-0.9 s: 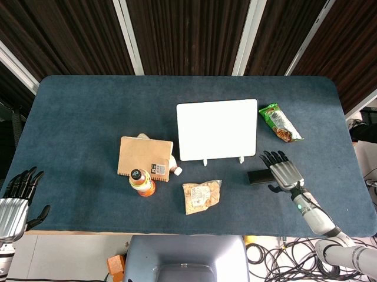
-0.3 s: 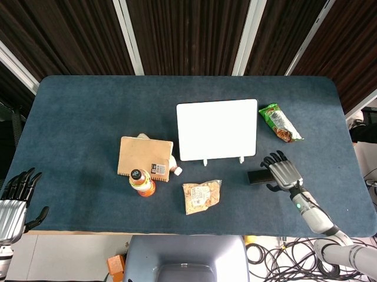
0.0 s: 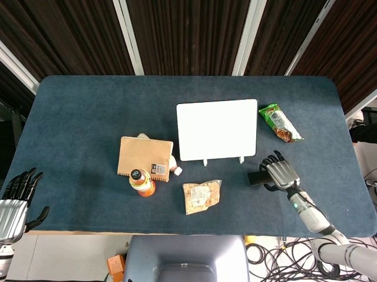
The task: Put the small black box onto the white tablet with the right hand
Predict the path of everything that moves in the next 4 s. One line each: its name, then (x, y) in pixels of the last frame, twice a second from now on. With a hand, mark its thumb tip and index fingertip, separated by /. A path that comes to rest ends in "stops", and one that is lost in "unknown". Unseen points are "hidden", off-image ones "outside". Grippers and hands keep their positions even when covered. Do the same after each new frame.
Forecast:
small black box: (263, 177) (261, 176) (259, 173) (251, 155) (235, 132) (230, 123) (232, 123) stops
right robot hand: (265, 184)/(260, 169) (262, 183)/(258, 168) (259, 181)/(257, 166) (253, 163)/(251, 147) (237, 139)/(234, 123) (231, 130)/(228, 113) (234, 128)/(230, 107) (238, 130)/(231, 104) (254, 155)/(249, 126)

